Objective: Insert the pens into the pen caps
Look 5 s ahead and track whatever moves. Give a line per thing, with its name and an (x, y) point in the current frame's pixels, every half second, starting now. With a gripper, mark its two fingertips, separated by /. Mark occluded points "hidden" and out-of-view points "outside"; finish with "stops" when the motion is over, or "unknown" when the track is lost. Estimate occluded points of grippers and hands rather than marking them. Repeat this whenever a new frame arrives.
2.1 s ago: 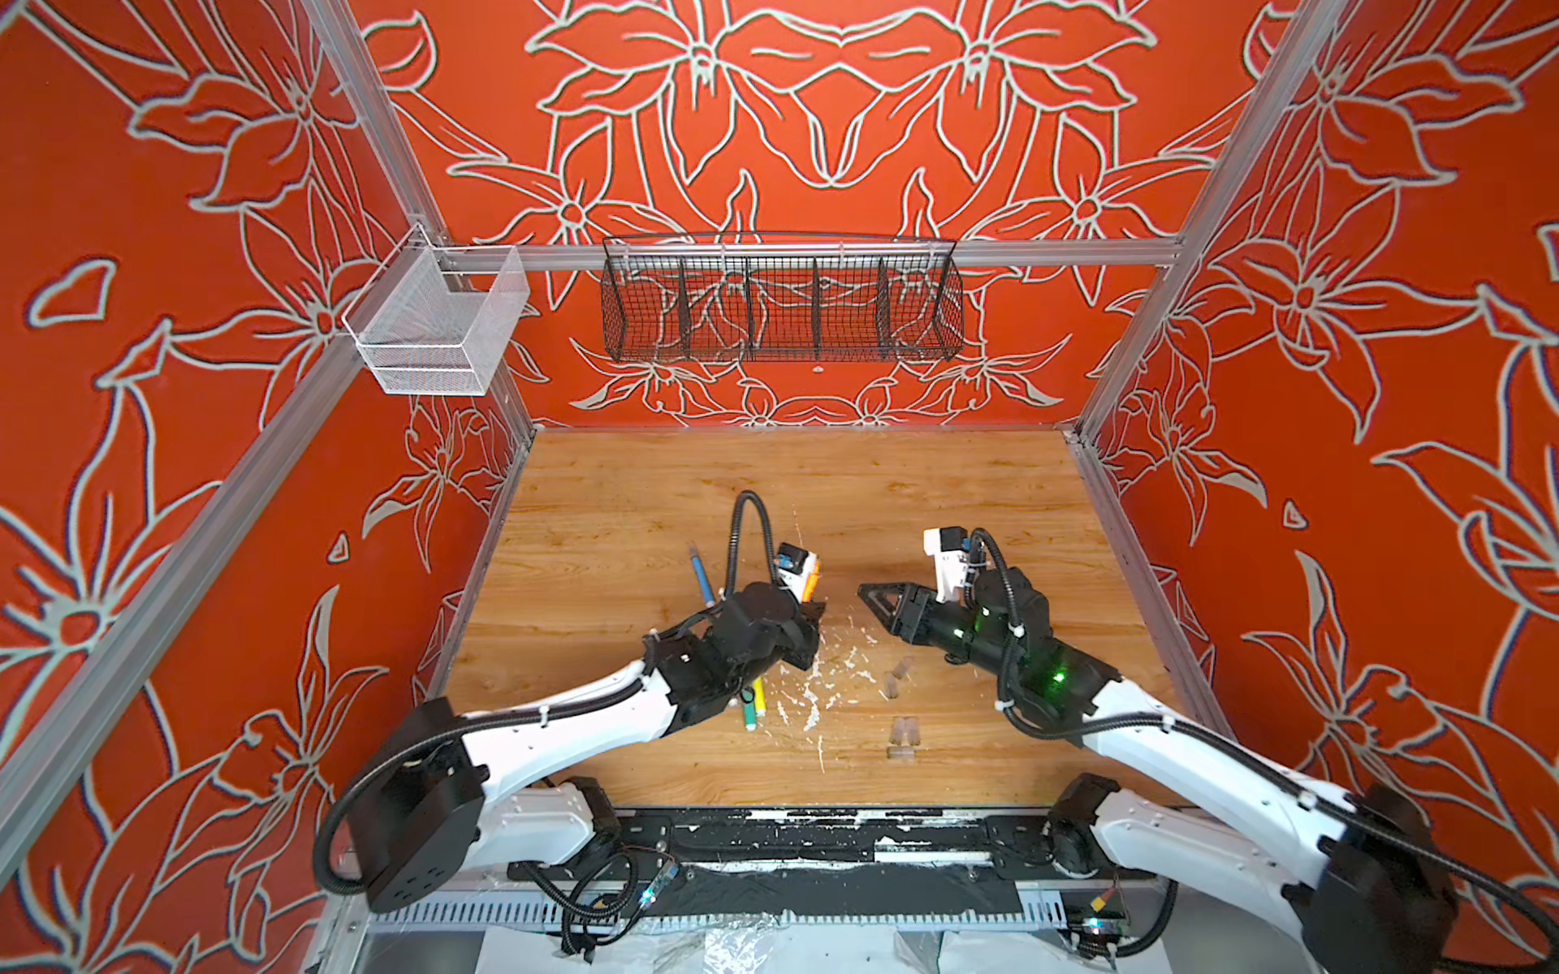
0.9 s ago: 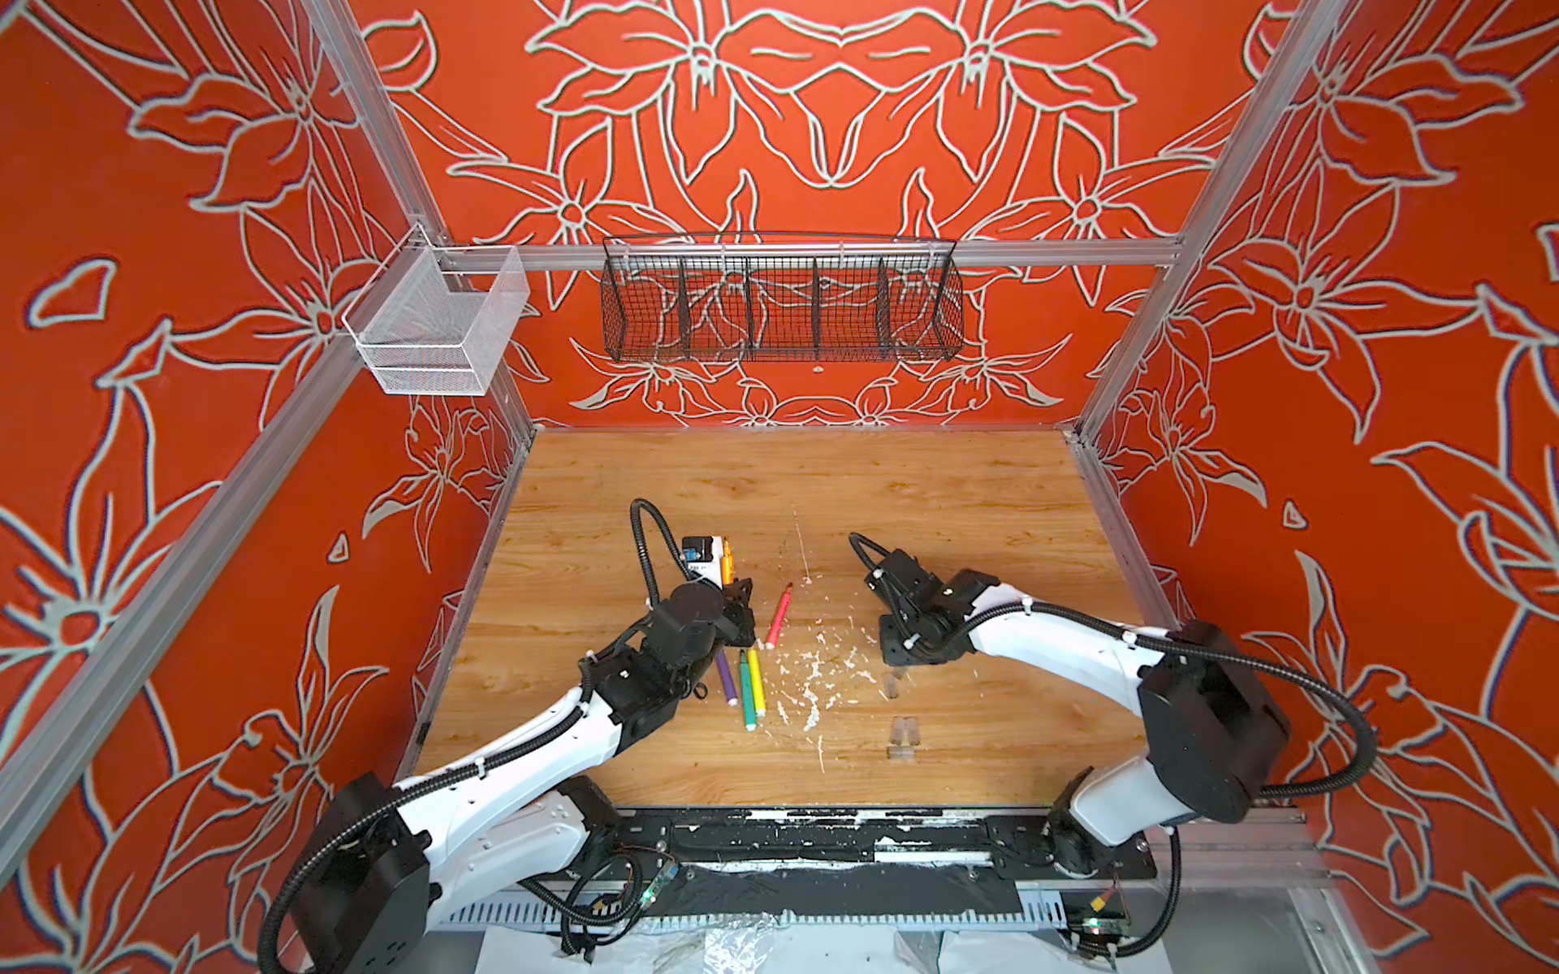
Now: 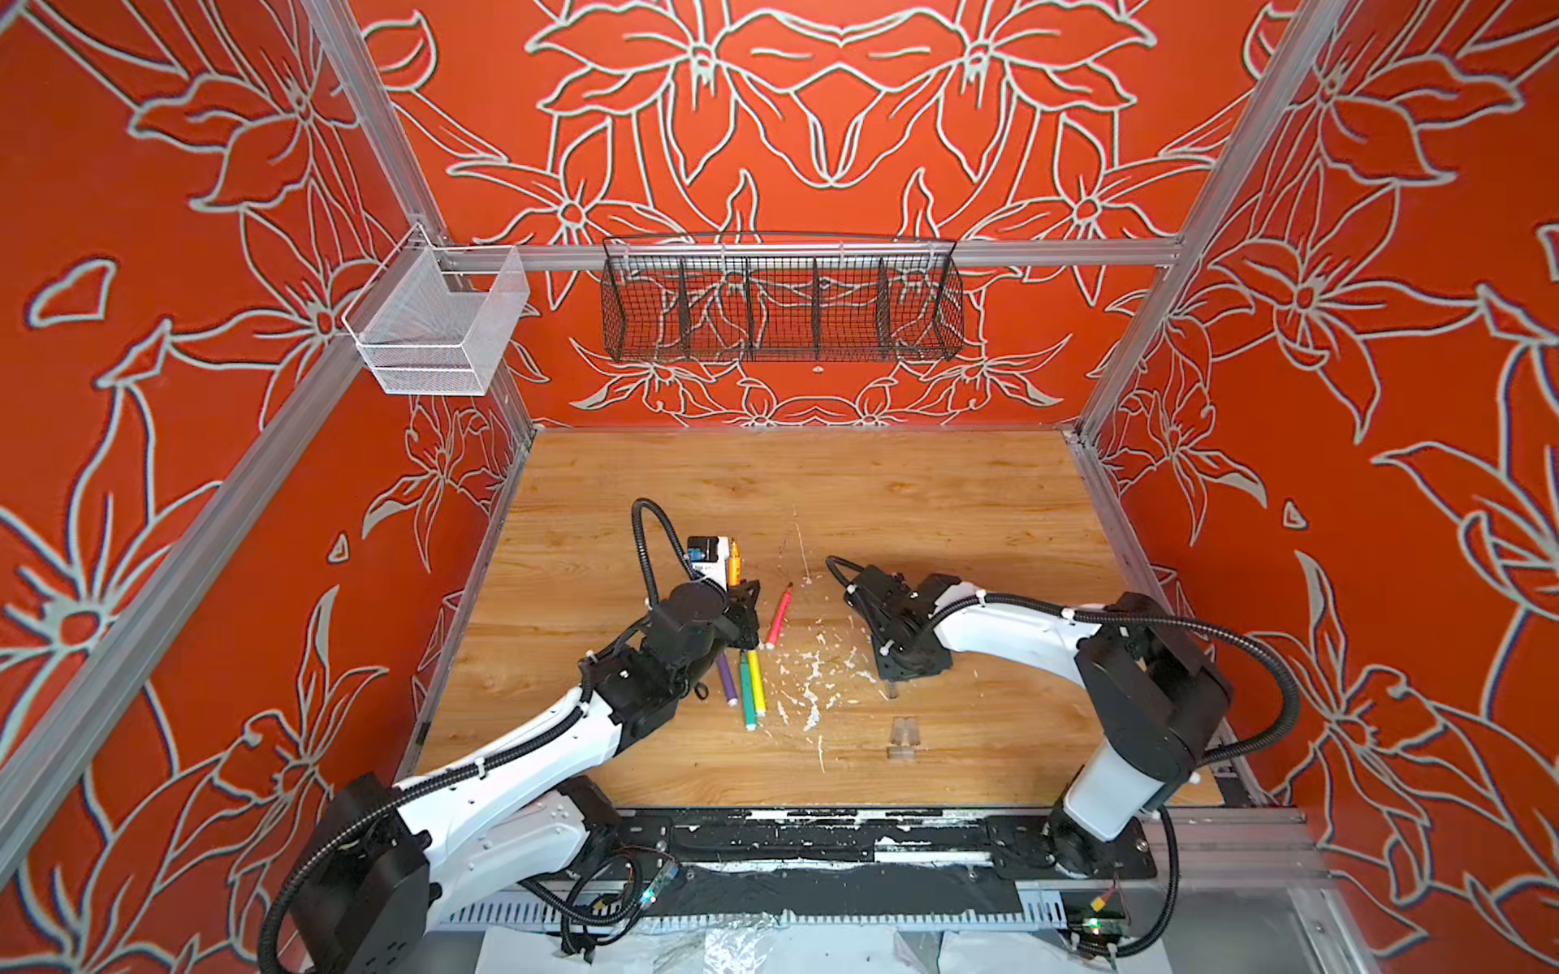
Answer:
orange pen: (733, 575) (731, 575) (736, 575) (768, 586) (804, 609) (834, 628) (840, 631) (843, 633) (843, 629) (837, 628) (829, 632)
clear pen cap: hidden hidden hidden hidden hidden (910, 581) (889, 586) (877, 585) (865, 588) (854, 593) (844, 601)
left gripper: (736, 584)/(758, 584) (733, 582)/(755, 582) (738, 584)/(760, 584) (781, 596)/(797, 603) (818, 621)/(832, 630) (849, 644)/(862, 653) stops
right gripper: (887, 674)/(911, 665) (892, 674)/(906, 667) (892, 672)/(906, 665) (908, 604)/(918, 596) (910, 582)/(918, 575) (907, 569)/(915, 562) (888, 575)/(896, 568) (877, 574)/(884, 568) (863, 578)/(872, 571) (851, 584)/(861, 577) (842, 594)/(851, 587)

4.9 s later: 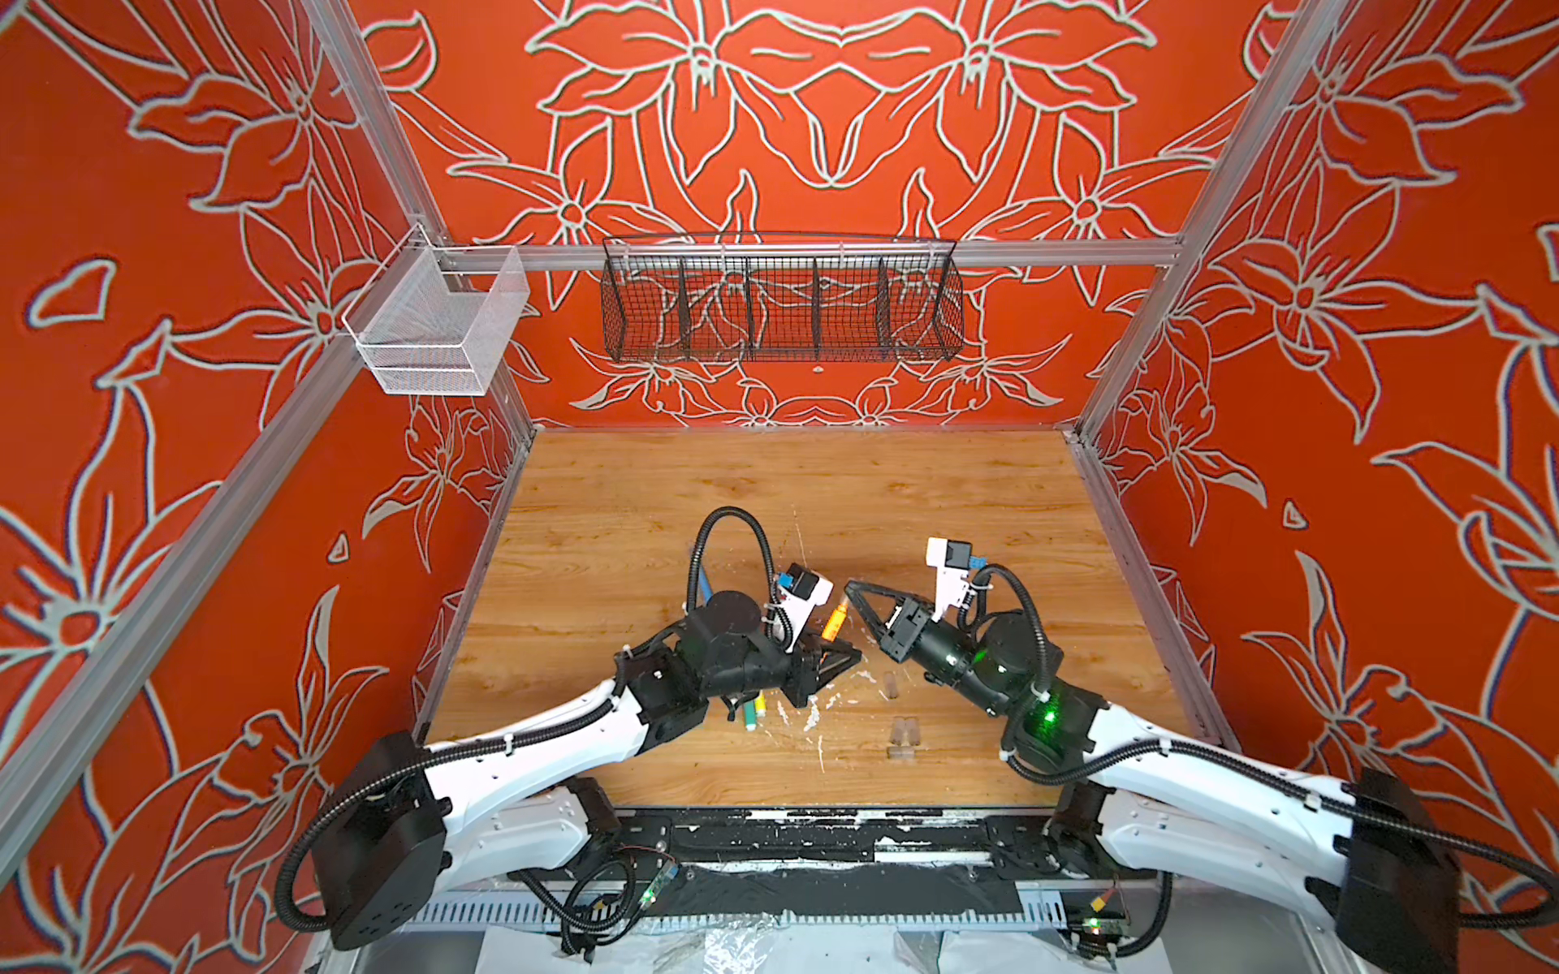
orange pen: (831, 628) (821, 636) (813, 633) (812, 632) (815, 637) (816, 640) (813, 633) (809, 621) (812, 604) (754, 576) (697, 550)
clear pen cap: (845, 597) (835, 605) (829, 599) (829, 597) (832, 602) (833, 606) (830, 599) (826, 587) (829, 573) (761, 545) (694, 521)
left gripper: (848, 645)/(862, 655) (839, 651)/(854, 661) (833, 649)/(847, 658) (832, 648)/(847, 657) (834, 653)/(849, 661) (835, 657)/(850, 665) (833, 648)/(847, 657) (828, 633)/(843, 643) (829, 621)/(844, 631) (764, 590)/(779, 595) (692, 568)/(710, 566)
right gripper: (843, 589)/(853, 582) (835, 598)/(843, 590) (826, 598)/(834, 589) (848, 595)/(860, 585) (850, 590)/(868, 582) (824, 588)/(842, 581) (818, 579)/(833, 571) (816, 565)/(828, 558) (822, 547)/(832, 541) (857, 556)/(871, 552) (912, 570)/(929, 564)

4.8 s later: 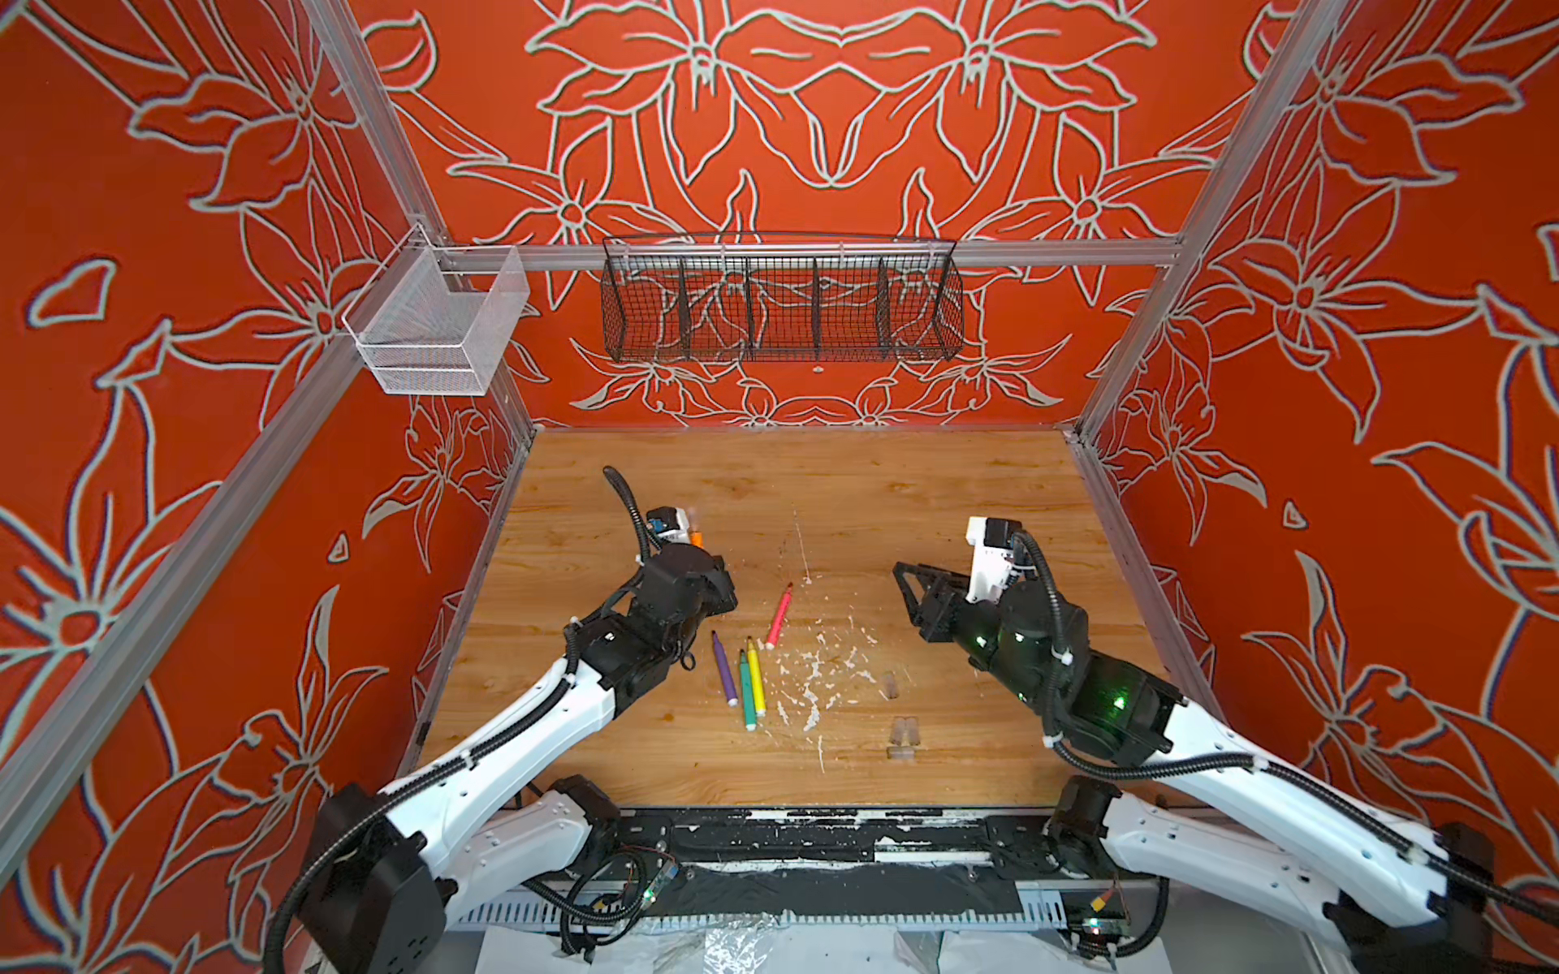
orange pen: (697, 550) hidden hidden (685, 582) stops
clear pen cap: (694, 521) hidden hidden hidden hidden (677, 558) stops
left gripper: (699, 562)/(716, 562) (682, 577)/(702, 572) (677, 589)/(697, 584) (675, 589)/(697, 584) (667, 589)/(699, 582) (736, 609)/(767, 611) (763, 619)/(794, 627) stops
right gripper: (894, 570)/(911, 565) (938, 570)/(955, 562) (987, 601)/(1001, 572) (999, 621)/(1011, 584) (999, 621)/(1011, 584) (996, 621)/(1009, 584) (994, 621)/(1006, 584) (994, 621)/(1006, 584) (994, 621)/(1006, 584) (992, 621)/(1006, 585) (971, 615)/(988, 588)

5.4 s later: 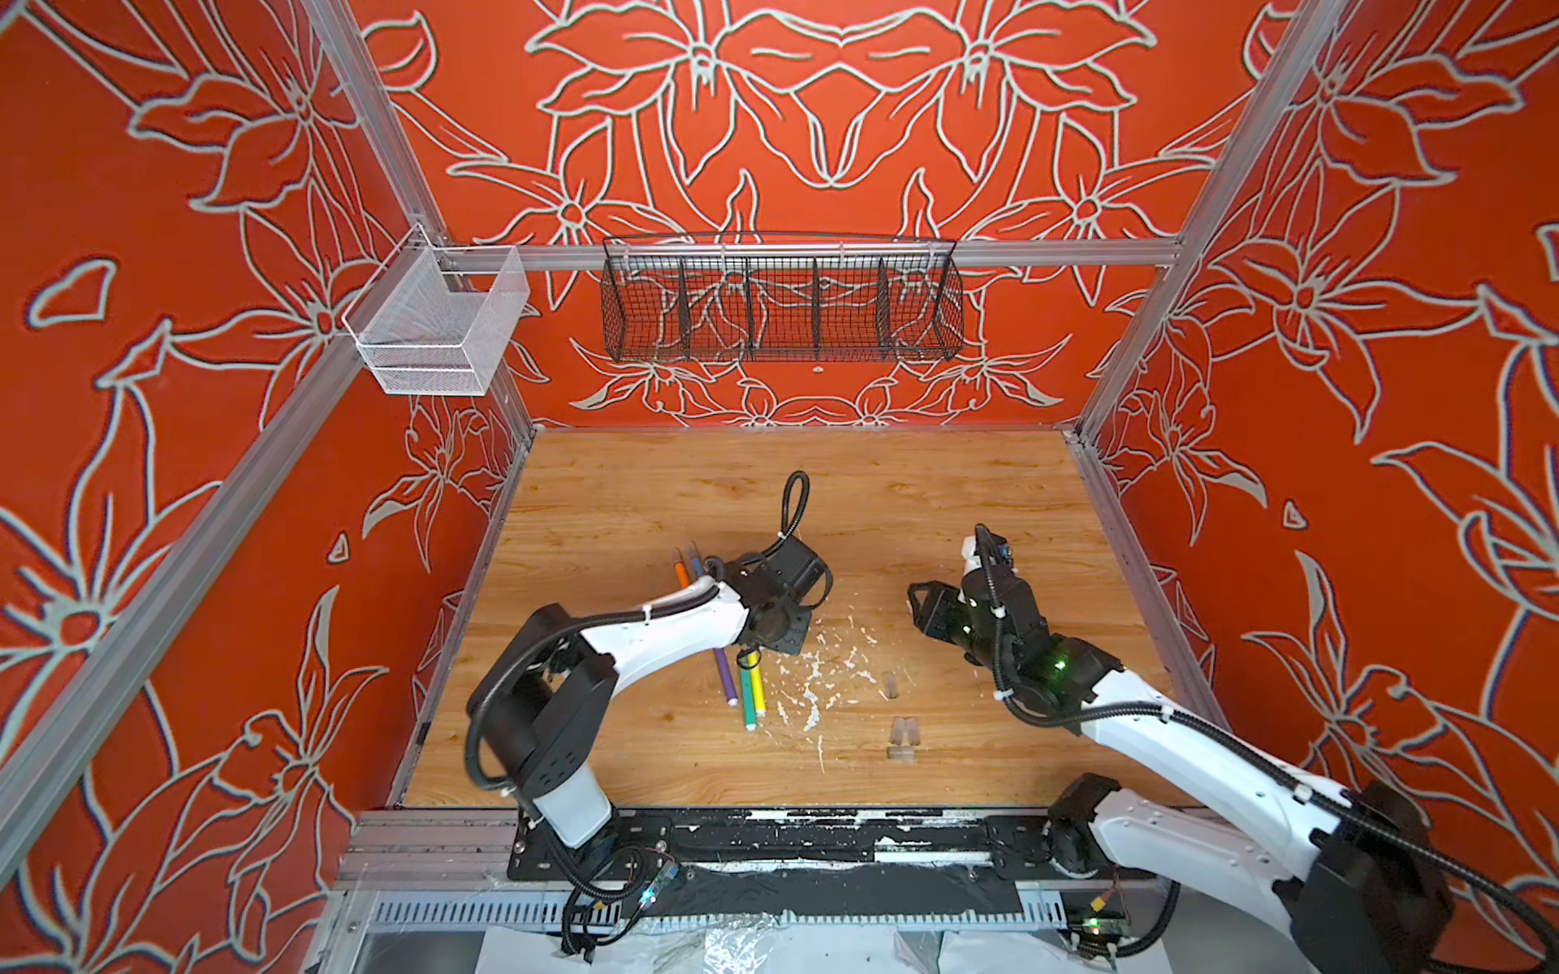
pink pen: hidden (812, 601) (826, 625) (829, 629) (832, 634) (833, 637) (829, 634) (802, 612) (758, 587) stops
left gripper: (784, 626)/(799, 631) (802, 621)/(818, 627) (814, 636)/(827, 645) (817, 641)/(829, 651) (820, 645)/(832, 654) (821, 646)/(833, 656) (819, 644)/(831, 654) (799, 624)/(814, 634) (758, 600)/(775, 607) stops
right gripper: (909, 592)/(926, 584) (846, 606)/(870, 595) (828, 615)/(848, 601) (825, 615)/(845, 601) (824, 624)/(843, 609) (822, 627)/(842, 612) (821, 629)/(841, 615) (835, 635)/(855, 625) (883, 658)/(903, 646) (876, 687)/(899, 673) (870, 703)/(897, 688)

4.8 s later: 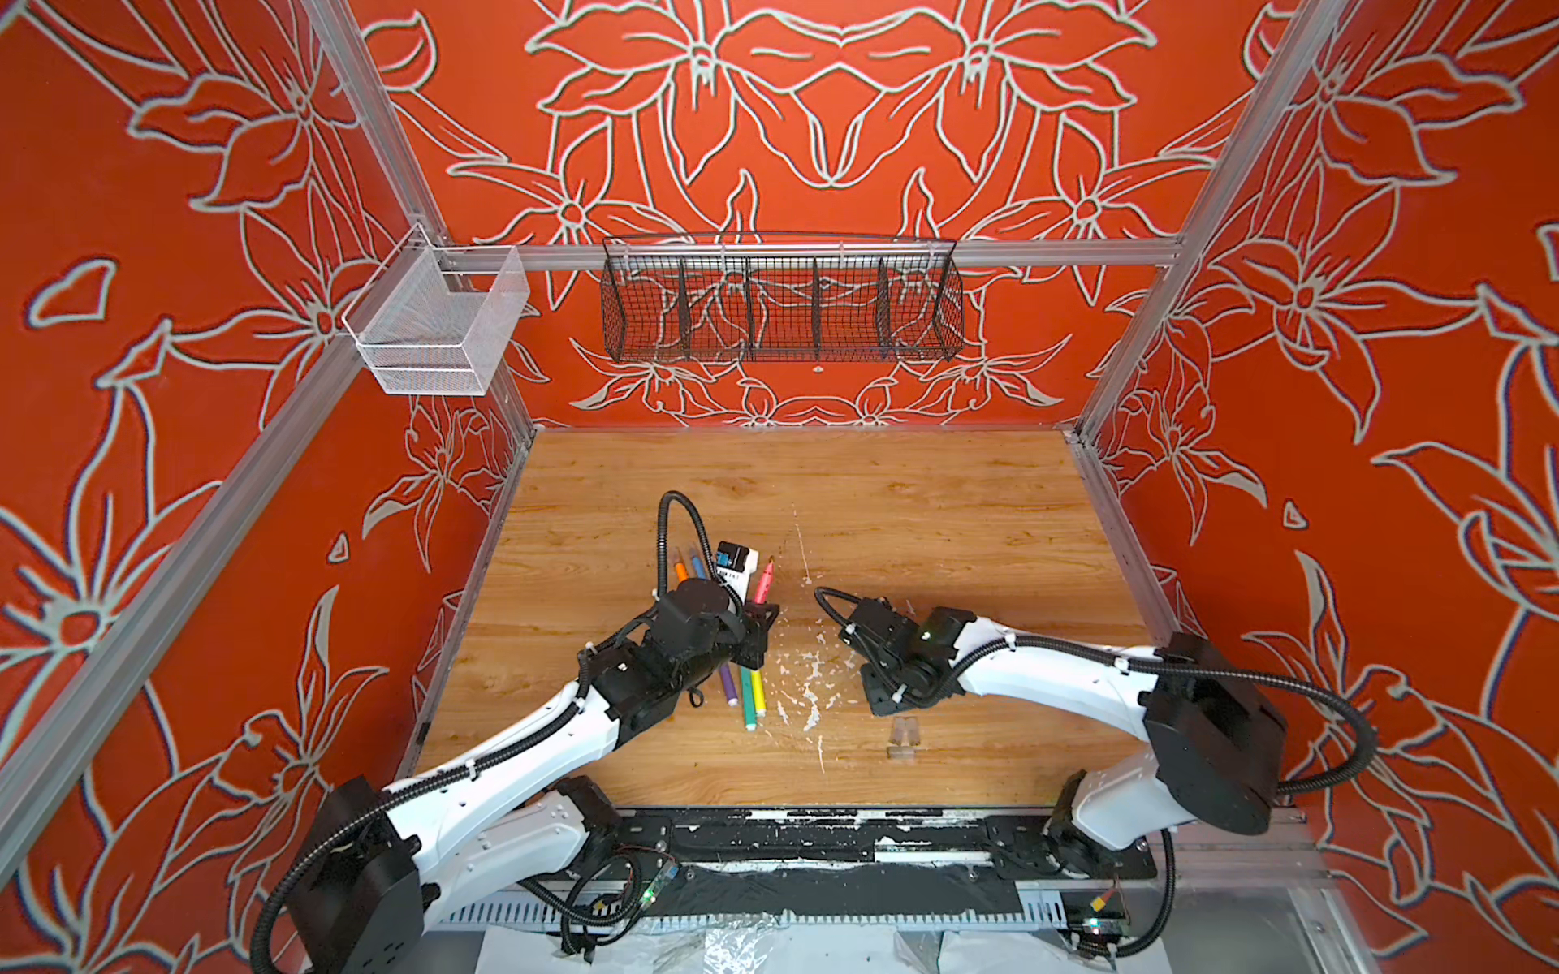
pink pen: (760, 592) (759, 589) (757, 587) (755, 587) (755, 587) (762, 595) (771, 605) (784, 614) stops
clear pen cap: hidden hidden hidden hidden hidden hidden hidden hidden (846, 563) (813, 570) (809, 574)
left gripper: (763, 604)/(779, 611) (761, 601)/(778, 607) (759, 599)/(776, 604) (758, 599)/(775, 604) (758, 599)/(775, 604) (766, 606)/(783, 612) (778, 614)/(794, 622) (793, 623)/(808, 631) stops
right gripper: (872, 704)/(896, 689) (871, 700)/(898, 686) (873, 694)/(899, 683) (877, 692)/(898, 683) (882, 692)/(896, 684) (879, 686)/(894, 679) (878, 652)/(891, 645) (871, 578)/(881, 572) (844, 552)/(853, 546) (813, 558)/(821, 553) (807, 562)/(816, 557)

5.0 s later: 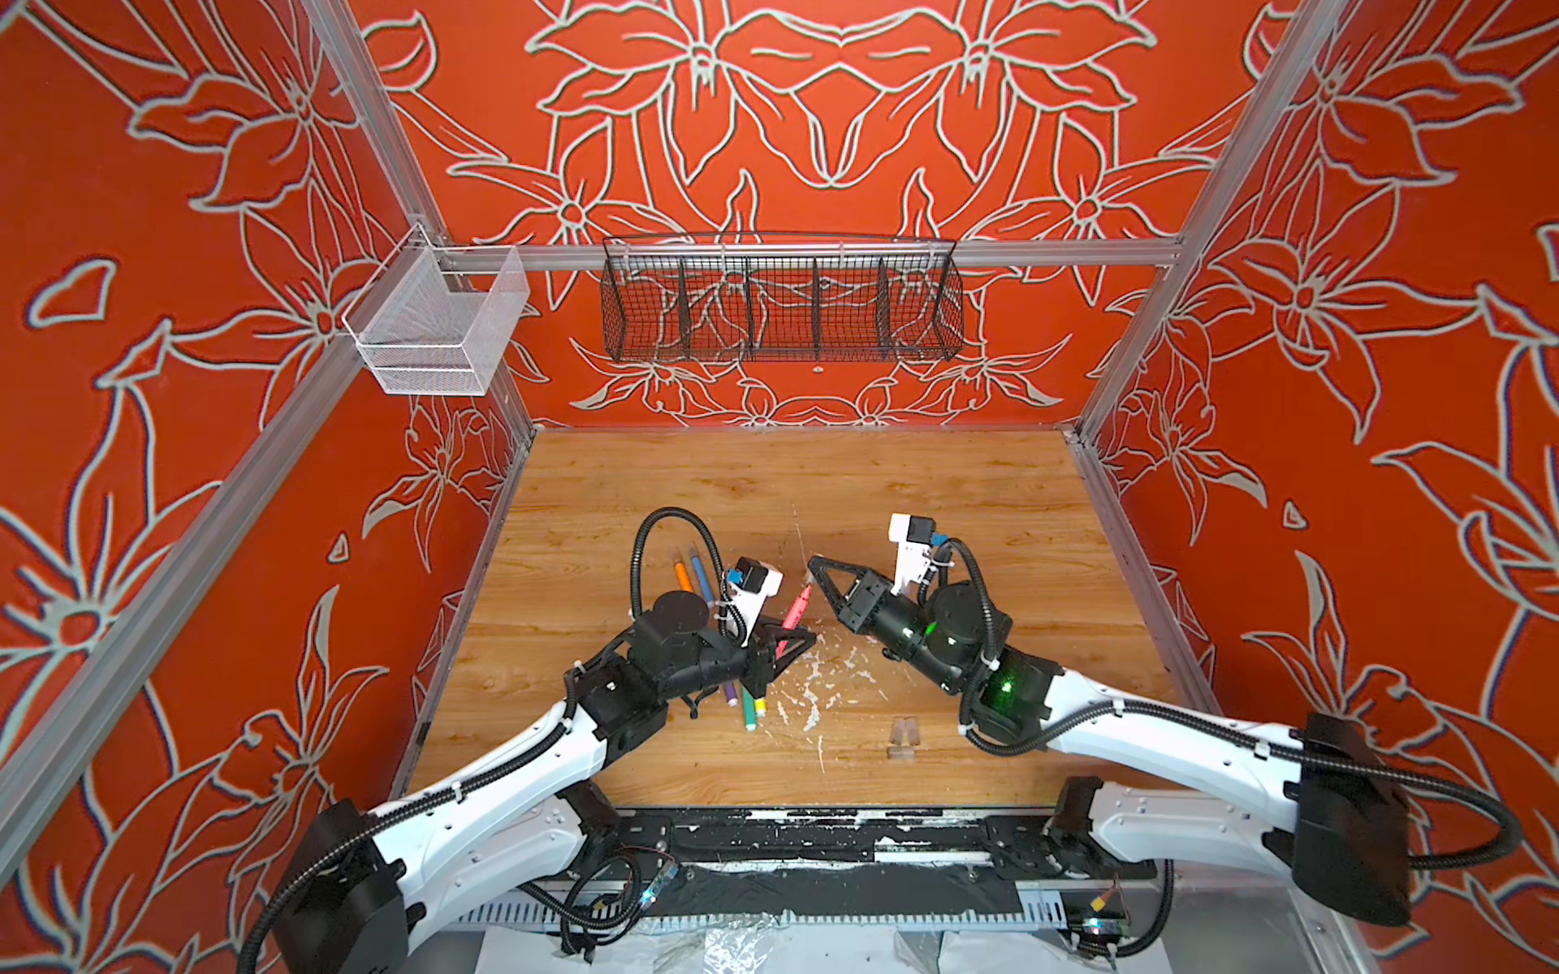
clear pen cap: (809, 575) (811, 572) (807, 584) (804, 593) (803, 600) (801, 609) (794, 580) (798, 584) (796, 584) (797, 579) (799, 562)
right gripper: (806, 562)/(816, 558) (811, 560)/(818, 553) (805, 574)/(814, 567) (801, 584)/(809, 579) (801, 592)/(809, 586) (799, 601)/(809, 597) (814, 638)/(838, 626) (801, 582)/(827, 575) (777, 570)/(798, 564) (784, 558)/(798, 551) (789, 536)/(801, 531)

